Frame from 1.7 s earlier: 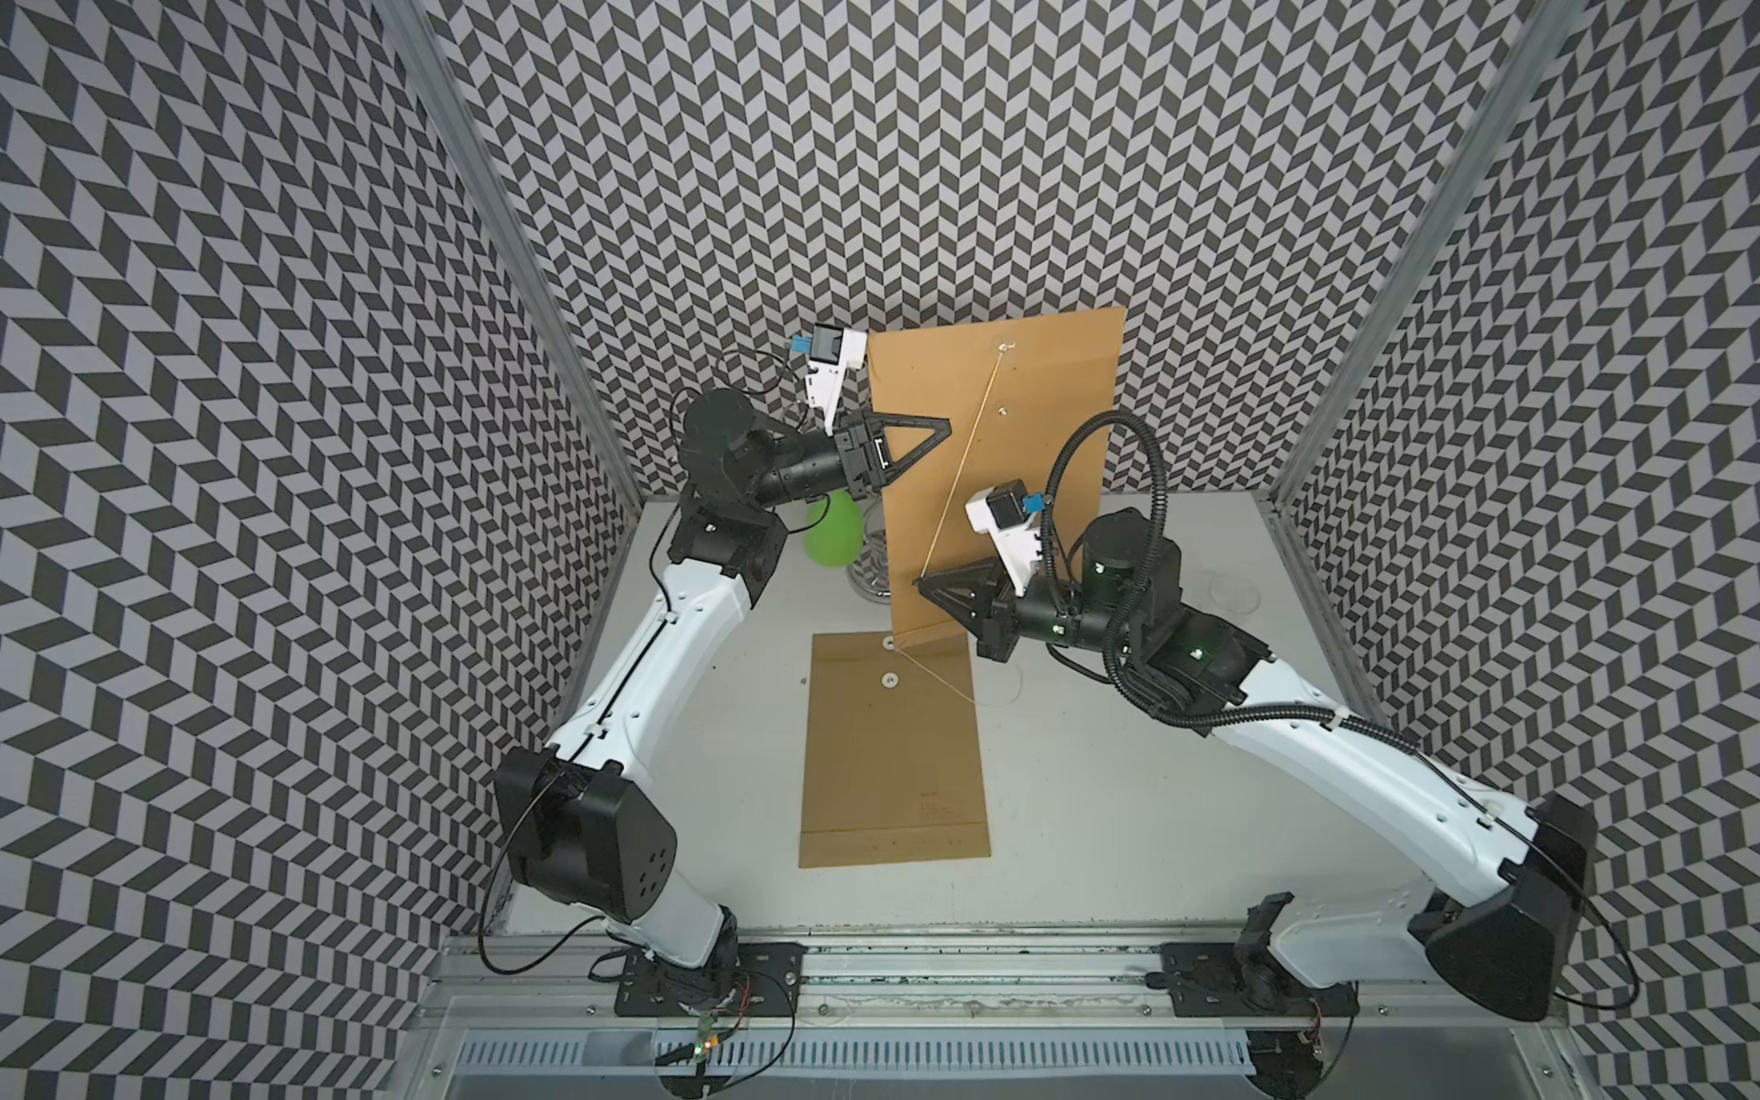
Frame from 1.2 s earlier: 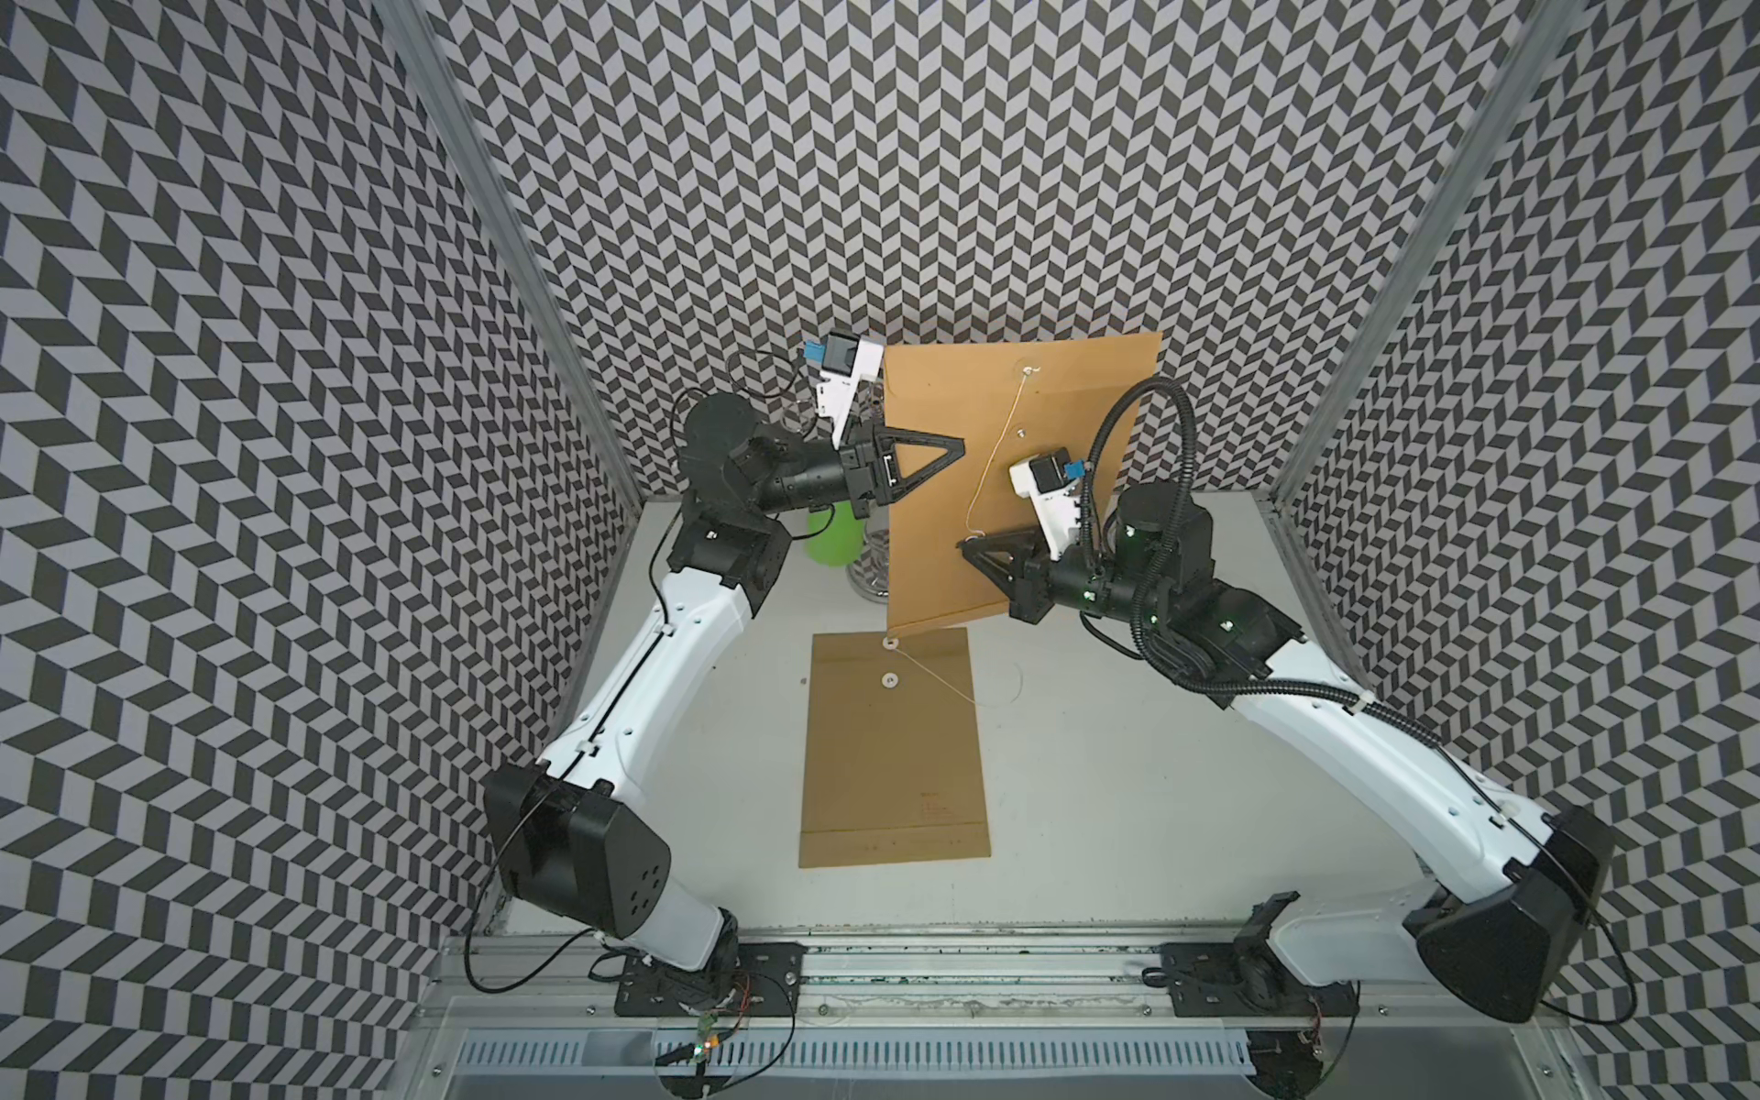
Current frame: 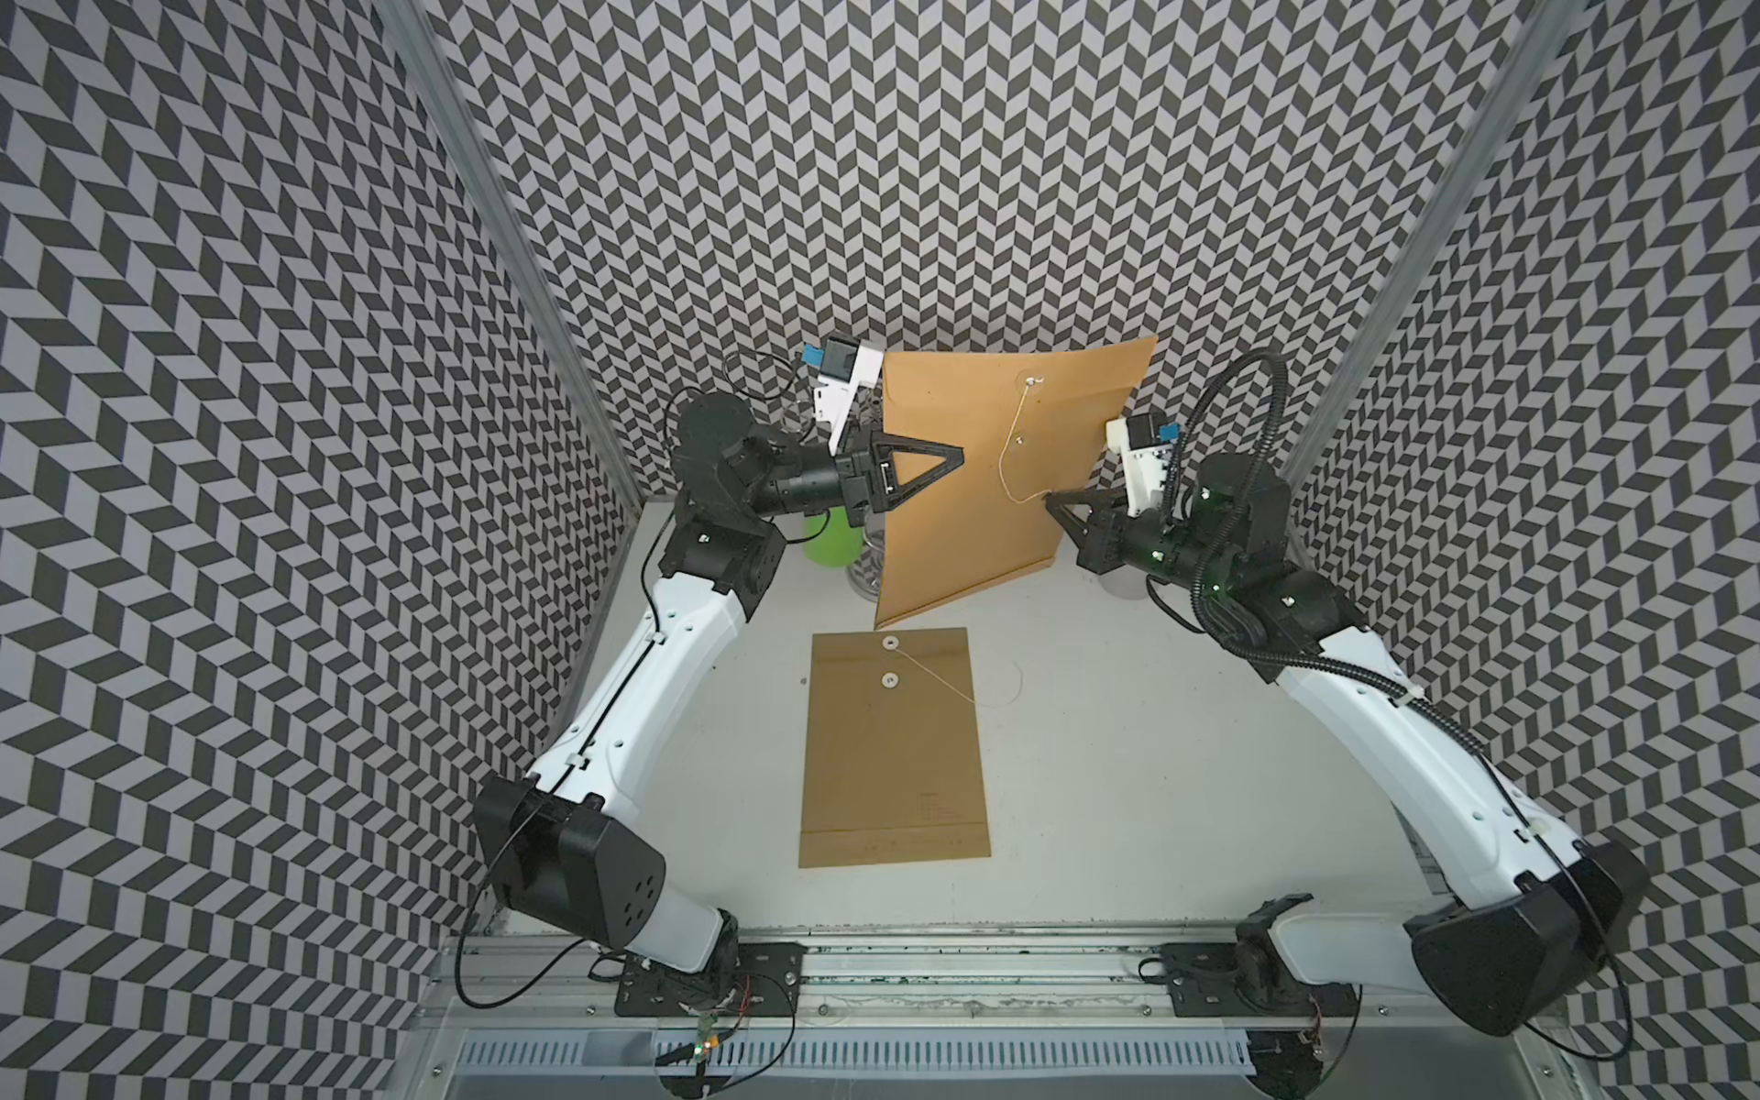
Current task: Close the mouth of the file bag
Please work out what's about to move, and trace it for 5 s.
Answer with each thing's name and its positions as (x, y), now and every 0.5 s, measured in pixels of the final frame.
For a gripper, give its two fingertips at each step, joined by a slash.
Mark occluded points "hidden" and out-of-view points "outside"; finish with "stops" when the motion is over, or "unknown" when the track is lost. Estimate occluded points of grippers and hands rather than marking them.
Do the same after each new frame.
brown file bag with string: (995, 470) (997, 494) (998, 522) (1004, 524) (1005, 529) (1005, 527) (1012, 525) (1015, 527) (1013, 527) (1016, 515) (1024, 502)
robot's right gripper: (1047, 501)/(1049, 501) (1066, 465)/(1067, 464) (1070, 457)/(1072, 457) (1084, 448)/(1085, 448) (1073, 433)/(1075, 432) (1059, 411)/(1061, 411) (1084, 408)/(1086, 408) (1104, 402)/(1106, 402) (1122, 394)/(1125, 394) (1114, 399)/(1116, 399) (1055, 420)/(1057, 420)

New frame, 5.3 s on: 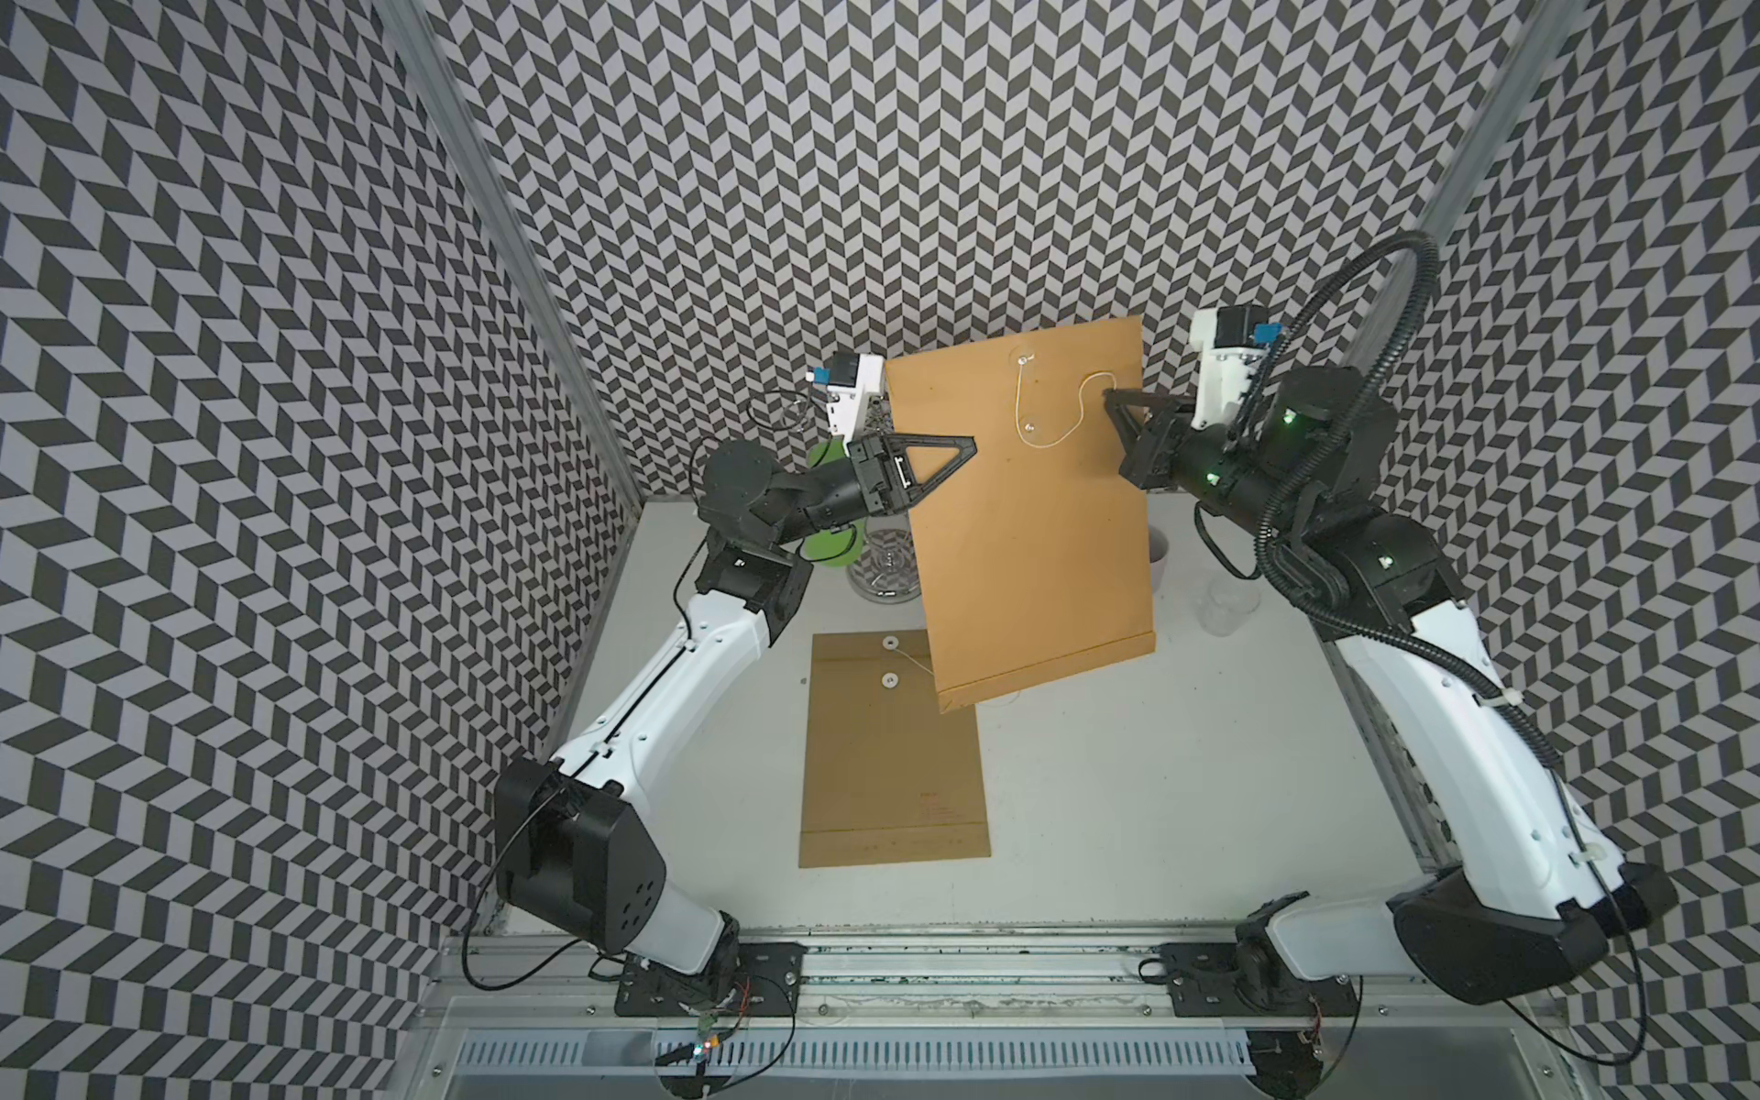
brown file bag with string: (1029, 509) (1022, 512) (1014, 510) (1002, 499) (990, 488) (994, 496) (1004, 498) (1006, 495) (1009, 492) (1005, 510) (1003, 525)
robot's left gripper: (973, 445)/(973, 444) (981, 474)/(981, 474) (980, 485)/(980, 485) (959, 421)/(960, 420) (959, 432)/(961, 432) (968, 439)/(969, 438) (974, 439)/(976, 439) (980, 439)/(981, 439) (989, 455)/(990, 456) (996, 497)/(996, 499) (986, 493)/(985, 493)
robot's right gripper: (1106, 400)/(1108, 400) (1133, 370)/(1136, 370) (1132, 377)/(1135, 377) (1074, 446)/(1076, 446) (1067, 429)/(1069, 429) (1019, 447)/(1021, 447) (991, 503)/(992, 502) (1051, 484)/(1053, 484) (1085, 469)/(1086, 469) stops

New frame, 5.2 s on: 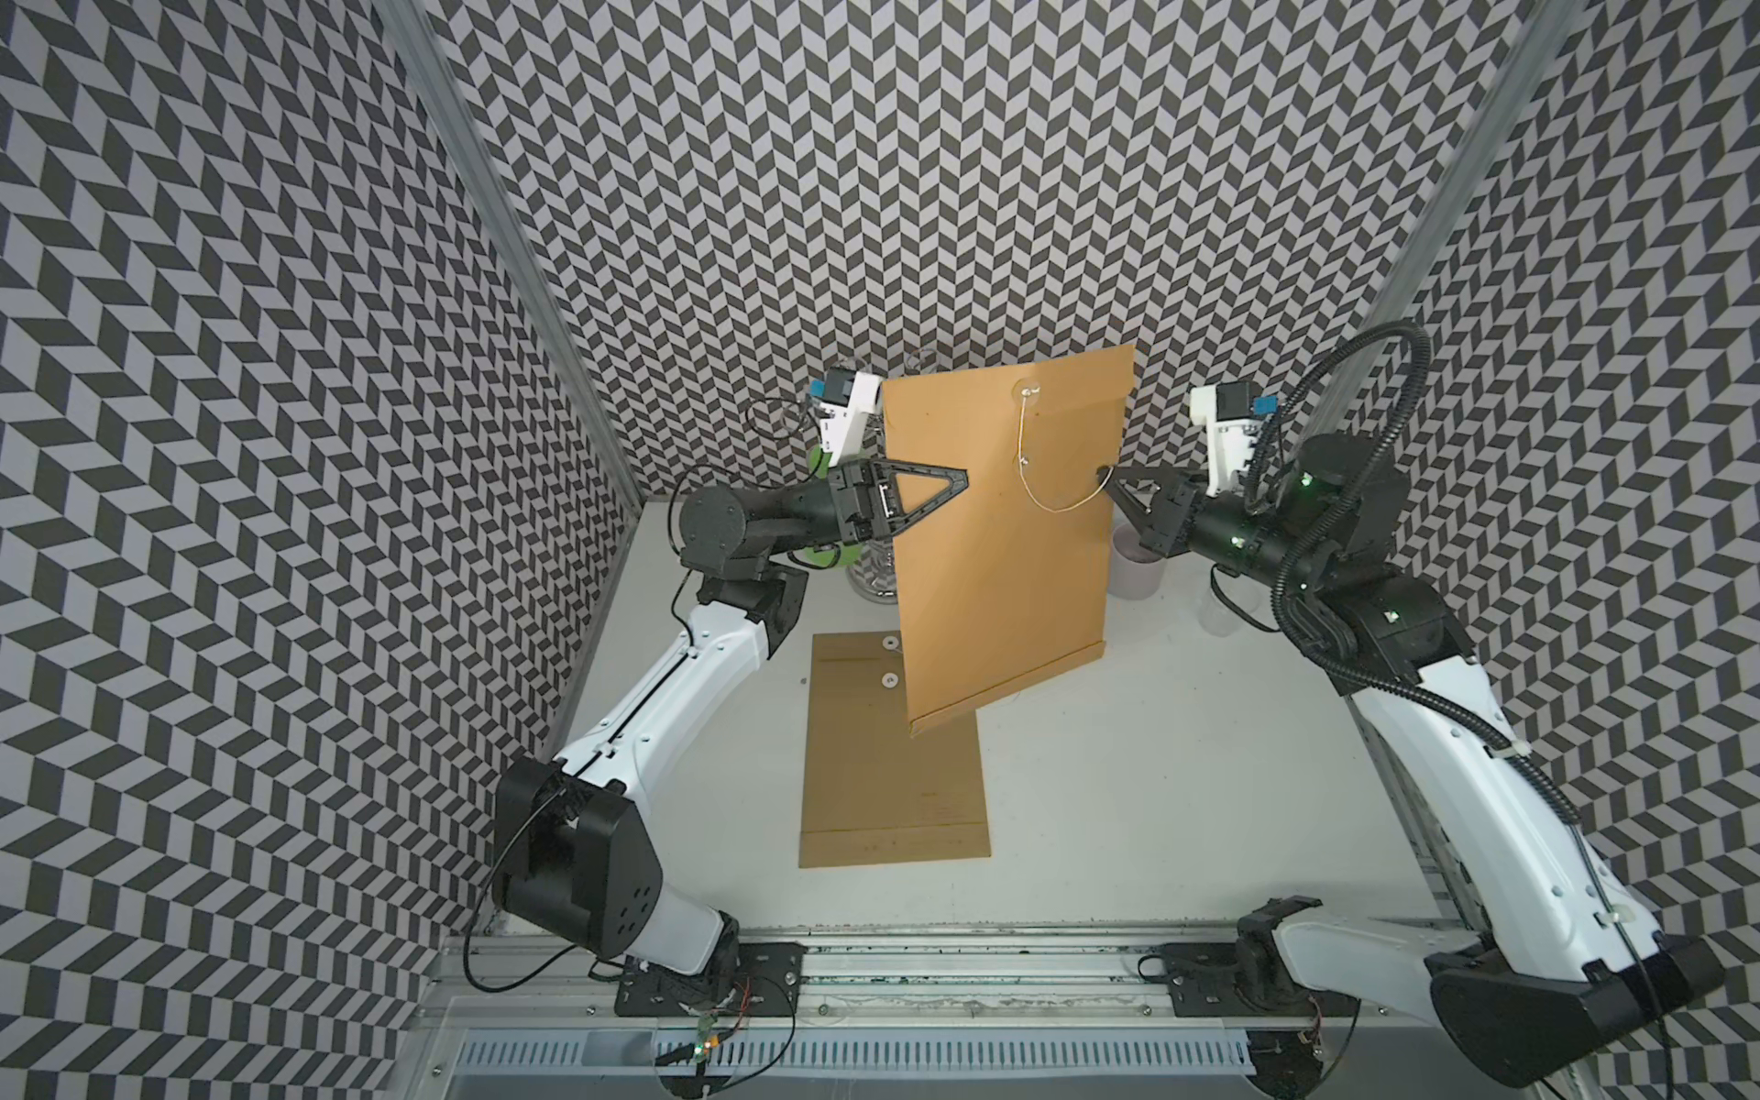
brown file bag with string: (1004, 528) (990, 542) (979, 544) (974, 539) (972, 540) (976, 534) (980, 528) (983, 517) (985, 503) (987, 490) (991, 488)
robot's left gripper: (968, 478)/(967, 478) (989, 488)/(988, 488) (993, 487)/(992, 487) (944, 470)/(944, 470) (943, 479)/(943, 479) (942, 477)/(943, 477) (942, 471)/(943, 471) (942, 454)/(942, 454) (948, 450)/(949, 450) (942, 432)/(942, 432) (941, 429)/(941, 429)
robot's right gripper: (1102, 476)/(1104, 476) (1054, 505)/(1055, 505) (1006, 520)/(1008, 520) (1028, 515)/(1030, 515) (1004, 504)/(1005, 503) (953, 533)/(954, 532) (939, 560)/(941, 560) (953, 583)/(954, 582) (985, 572)/(993, 569) (1004, 573)/(1024, 558) (1030, 555)/(1031, 554)

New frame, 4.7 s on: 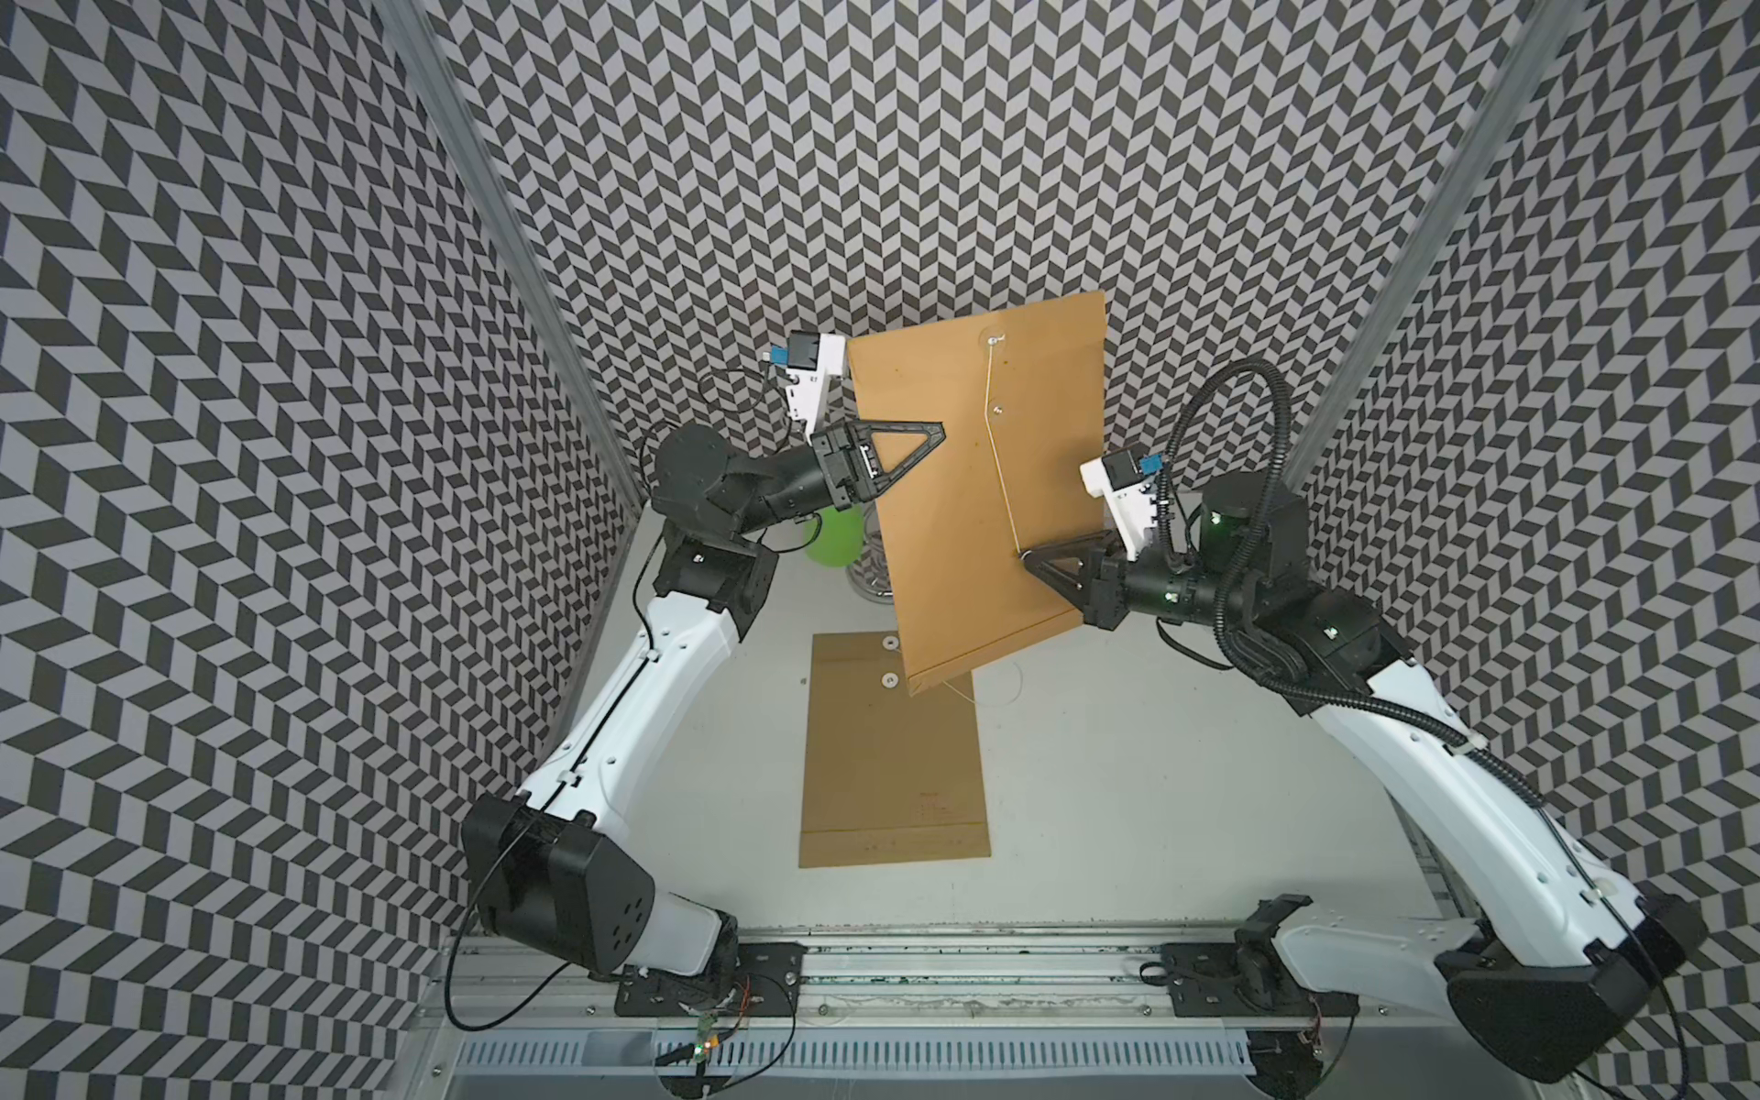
brown file bag with string: (987, 487) (993, 489) (997, 495) (1000, 504) (1016, 530) (1020, 541) (1000, 529) (1000, 543) (1007, 566) (1004, 574) (978, 557)
robot's left gripper: (941, 429)/(941, 429) (946, 431)/(945, 431) (972, 458)/(972, 459) (981, 478)/(981, 479) (978, 486)/(978, 487) (967, 479)/(968, 479) (959, 466)/(960, 466) (962, 474)/(963, 474) (980, 502)/(981, 502) (990, 516)/(991, 516) (976, 505)/(977, 505)
robot's right gripper: (1024, 562)/(1027, 559) (1035, 549)/(1037, 549) (1063, 527)/(1065, 526) (1083, 515)/(1085, 515) (1123, 467)/(1125, 467) (1148, 435)/(1150, 435) (1146, 443)/(1148, 443) (1151, 410)/(1153, 410) (1105, 371)/(1107, 371) (1009, 403)/(1011, 403) (946, 464)/(948, 463)

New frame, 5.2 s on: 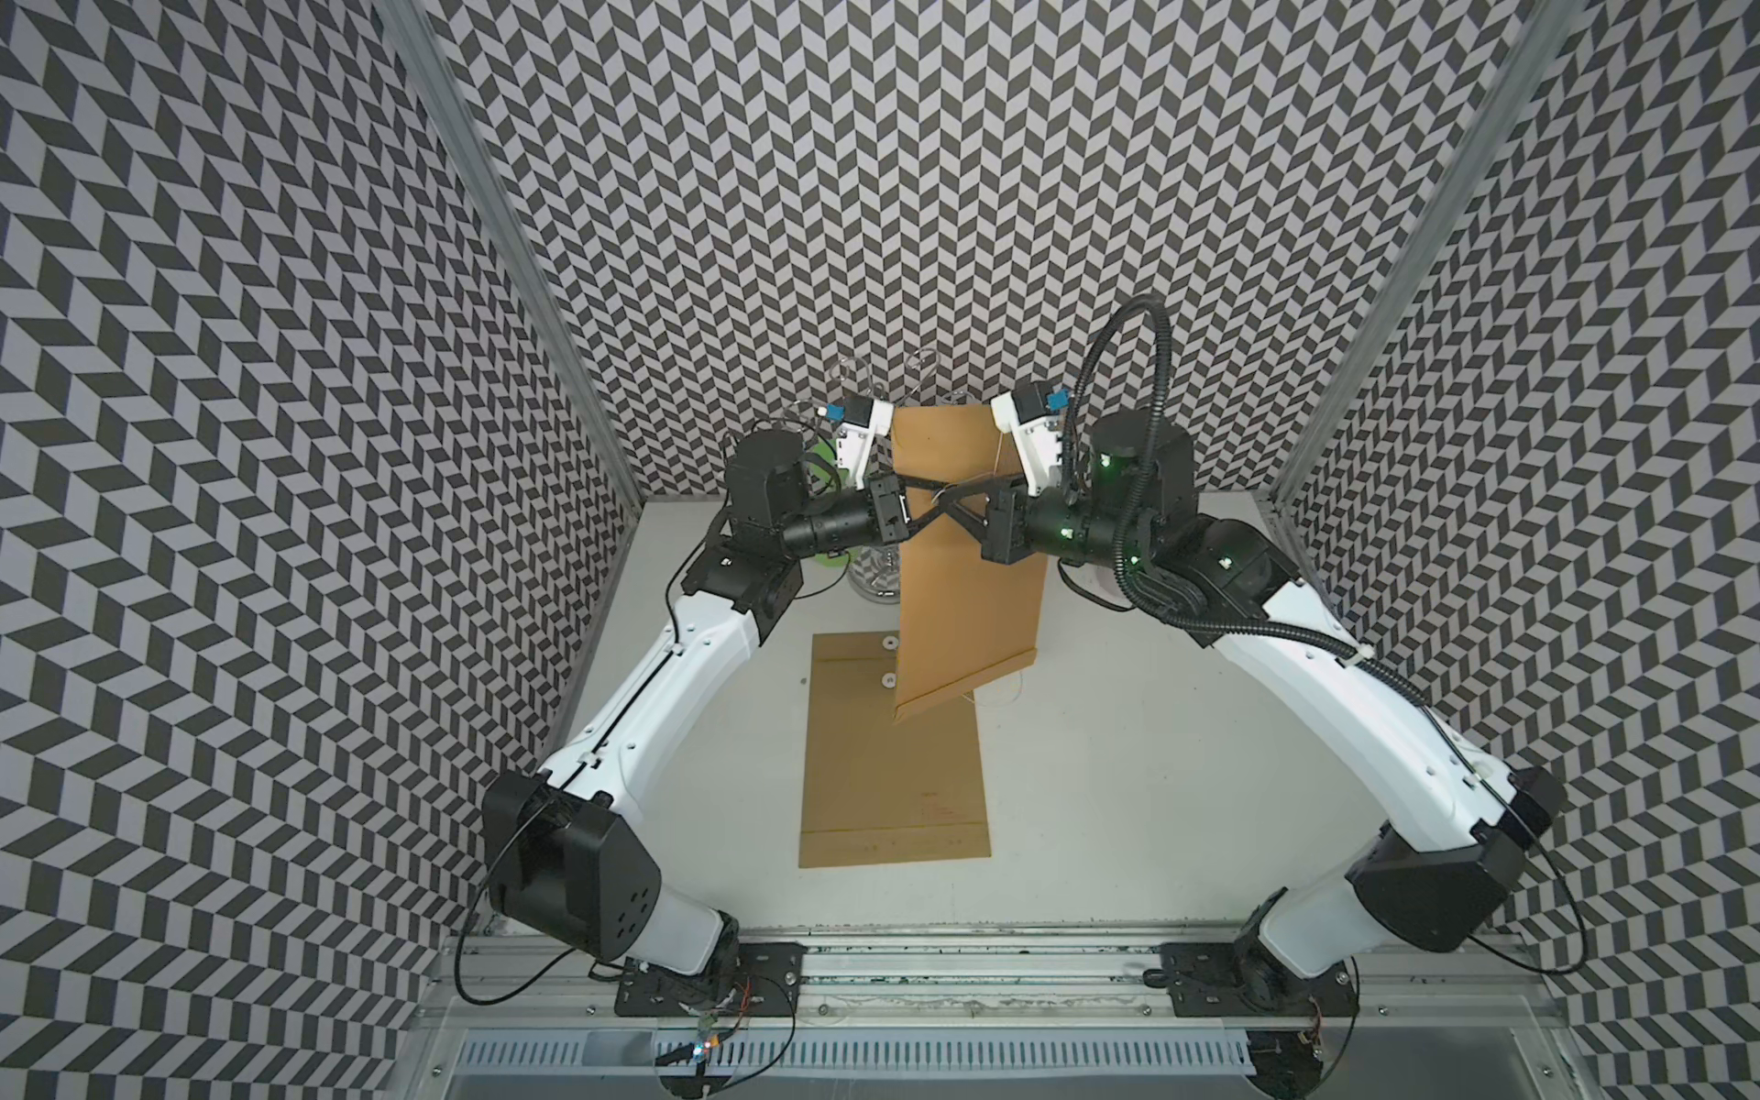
robot's right gripper: (941, 499)/(943, 498) (961, 531)/(963, 531) (952, 561)/(954, 561) (951, 565)/(953, 564) (987, 567)/(989, 567) (1050, 502)/(1052, 502) (1073, 437)/(1074, 438) (1048, 417)/(1049, 417) (969, 435)/(971, 435) (919, 463)/(921, 462) (921, 503)/(923, 502)

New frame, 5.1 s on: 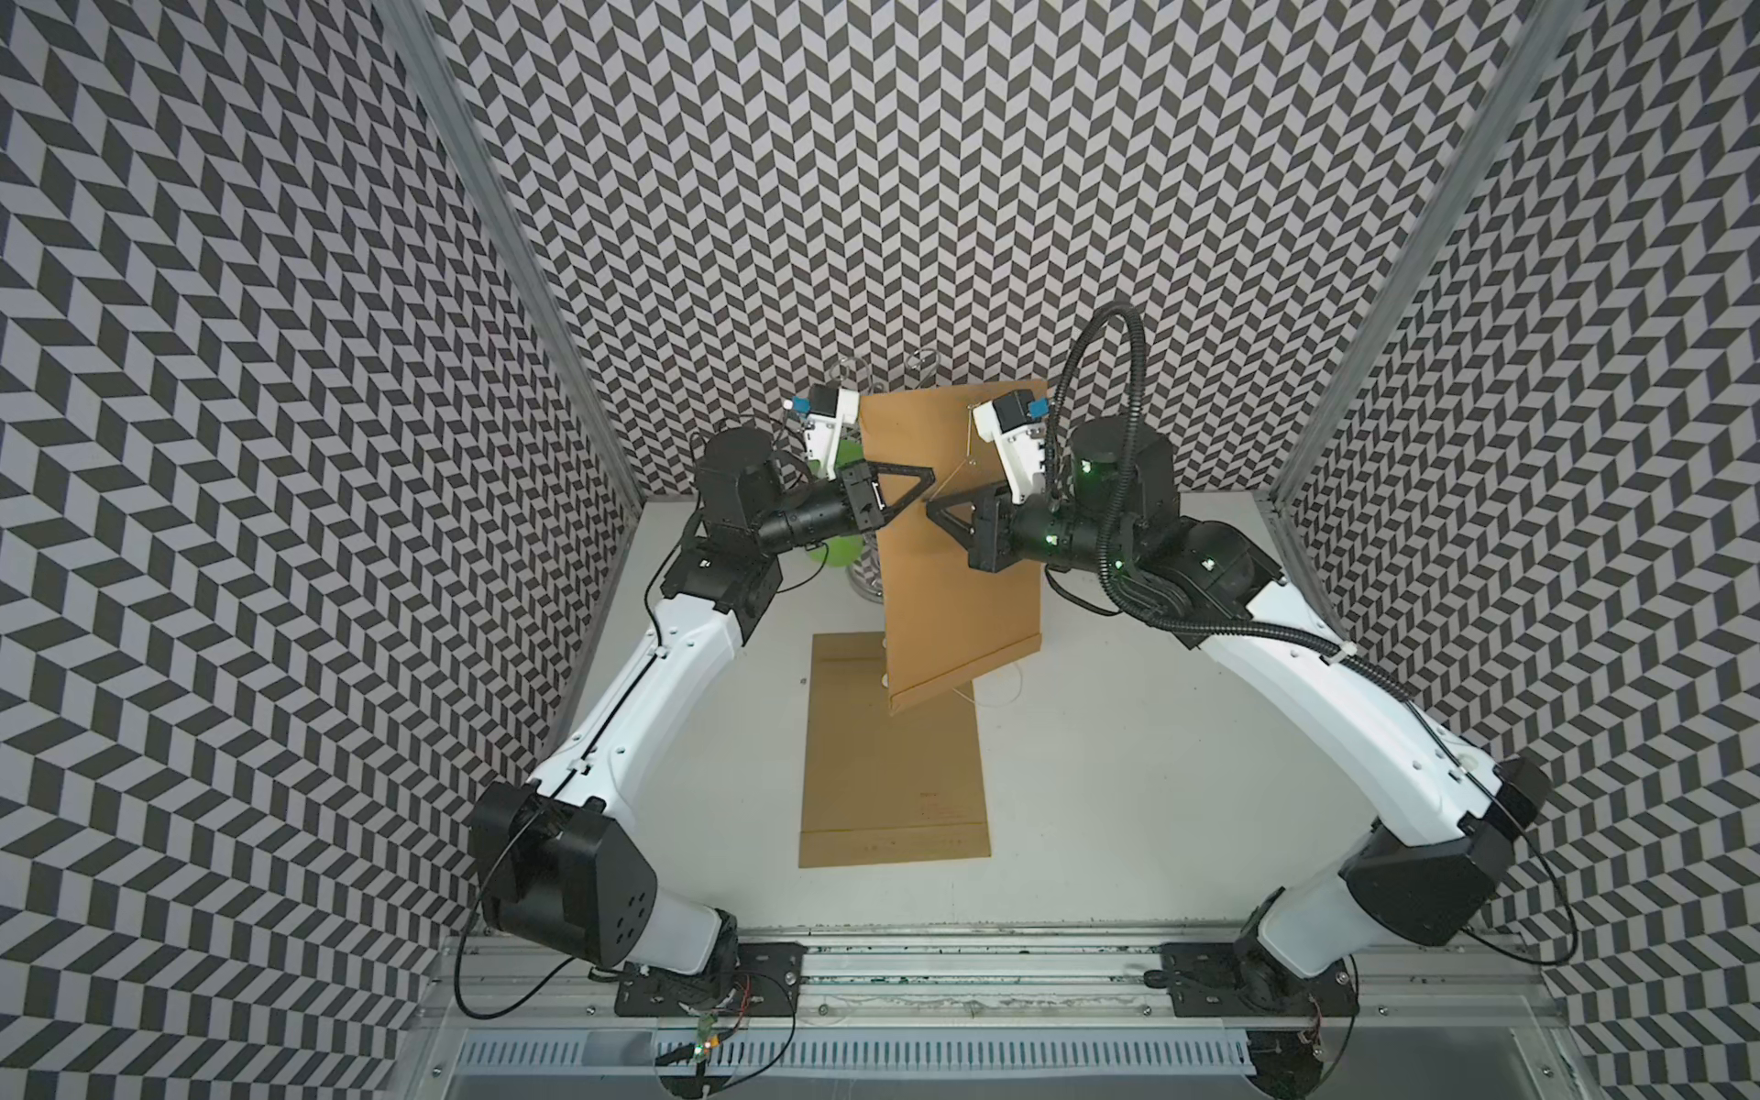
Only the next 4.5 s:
robot's right gripper: (926, 510)/(928, 510) (933, 547)/(935, 547) (1003, 525)/(1005, 525) (1054, 447)/(1056, 447) (1029, 472)/(1031, 472) (1044, 468)/(1046, 468) (1041, 439)/(1043, 439) (1002, 484)/(1004, 484) (1030, 455)/(1033, 455) (1066, 440)/(1069, 440)

